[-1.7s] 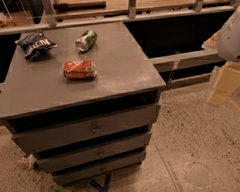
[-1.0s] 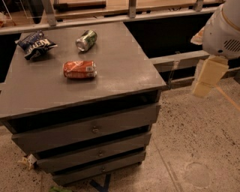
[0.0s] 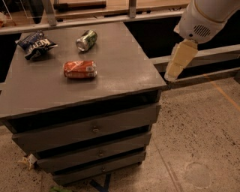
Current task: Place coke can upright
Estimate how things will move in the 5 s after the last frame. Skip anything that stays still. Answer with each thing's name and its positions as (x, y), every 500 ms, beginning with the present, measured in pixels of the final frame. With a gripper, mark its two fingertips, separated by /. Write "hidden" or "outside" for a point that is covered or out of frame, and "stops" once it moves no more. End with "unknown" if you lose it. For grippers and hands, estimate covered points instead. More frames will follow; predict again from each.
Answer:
robot gripper: (170, 80)/(175, 30) (154, 75)/(159, 28) (139, 70)/(144, 26) (123, 67)/(128, 25) (104, 69)/(110, 28) (88, 72)/(95, 32) (78, 76)/(84, 37) (69, 81)/(75, 43) (69, 82)/(74, 50) (70, 82)/(74, 57) (72, 82)/(74, 64)

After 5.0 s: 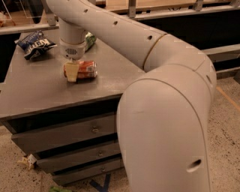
red coke can: (81, 70) (77, 62) (74, 55) (77, 53) (80, 51) (82, 51) (82, 55) (82, 58) (82, 59) (82, 61) (82, 63)
robot gripper: (72, 82)/(74, 64) (66, 72)/(70, 54) (61, 63)/(66, 45) (64, 59)/(71, 41) (67, 55)/(75, 37) (69, 53)/(79, 36) (70, 55)/(79, 40) (69, 56)/(79, 43) (69, 58)/(80, 44) (70, 59)/(80, 46) (70, 61)/(80, 48)

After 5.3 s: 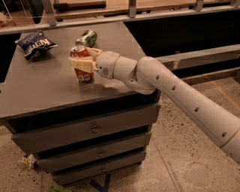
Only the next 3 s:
robot gripper: (70, 61)/(81, 48) (70, 62)/(81, 49) (70, 64)/(84, 49) (69, 68)/(89, 49) (70, 74)/(98, 47) (77, 72)/(104, 43) (89, 71)/(113, 40)

